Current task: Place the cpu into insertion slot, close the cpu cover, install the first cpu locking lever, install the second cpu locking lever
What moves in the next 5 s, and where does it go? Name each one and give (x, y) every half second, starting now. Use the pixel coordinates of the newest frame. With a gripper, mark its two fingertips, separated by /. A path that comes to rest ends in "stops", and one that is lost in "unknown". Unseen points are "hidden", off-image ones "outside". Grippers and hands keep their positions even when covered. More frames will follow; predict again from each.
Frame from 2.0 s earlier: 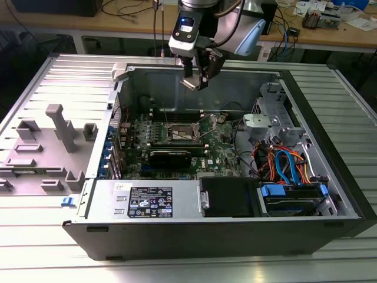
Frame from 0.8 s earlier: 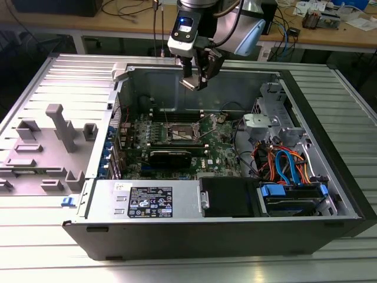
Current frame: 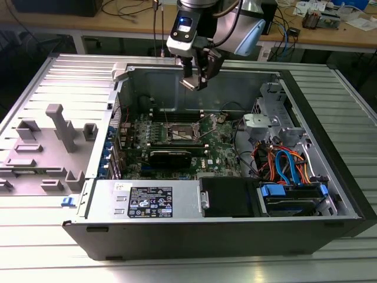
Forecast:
silver CPU chip: (193, 82) (193, 83) (193, 84) (193, 85) (193, 85) (193, 85) (193, 86) (193, 87) (193, 88) stops
gripper: (201, 88)/(188, 78) (201, 89)/(189, 79) (201, 90)/(189, 80) (200, 91)/(190, 80) (200, 92)/(191, 81) (200, 92)/(191, 81) (200, 92)/(191, 81) (199, 93)/(191, 82) (199, 95)/(192, 83) (198, 96)/(192, 84) (197, 97)/(192, 85)

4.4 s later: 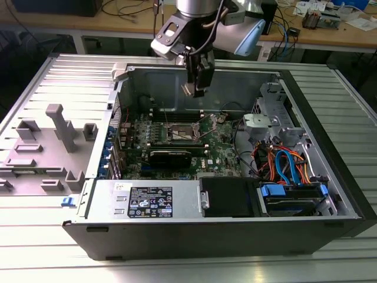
silver CPU chip: (193, 89) (193, 90) (193, 90) (193, 91) (192, 92) (192, 93) (192, 94) (191, 95) (188, 98) stops
gripper: (198, 96)/(192, 84) (197, 97)/(192, 85) (197, 97)/(192, 86) (197, 97)/(192, 86) (197, 97)/(192, 86) (197, 98)/(192, 86) (197, 100)/(193, 88) (194, 103)/(190, 91) (191, 105)/(187, 93) stops

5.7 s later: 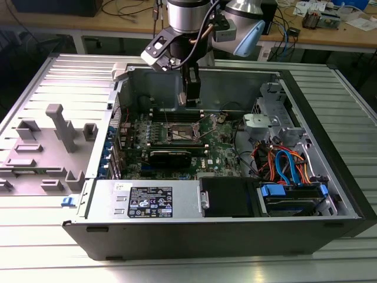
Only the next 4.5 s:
silver CPU chip: (188, 98) (188, 101) (188, 103) (187, 104) (186, 106) (185, 107) (184, 109) (184, 115) (184, 118) (183, 120)
gripper: (190, 106)/(188, 94) (189, 108)/(188, 96) (187, 112)/(186, 100) (186, 115)/(185, 103) (186, 115)/(185, 103) (186, 116)/(185, 103) (186, 118)/(185, 106) (185, 124)/(184, 112) (185, 126)/(184, 113) (184, 128)/(184, 115)

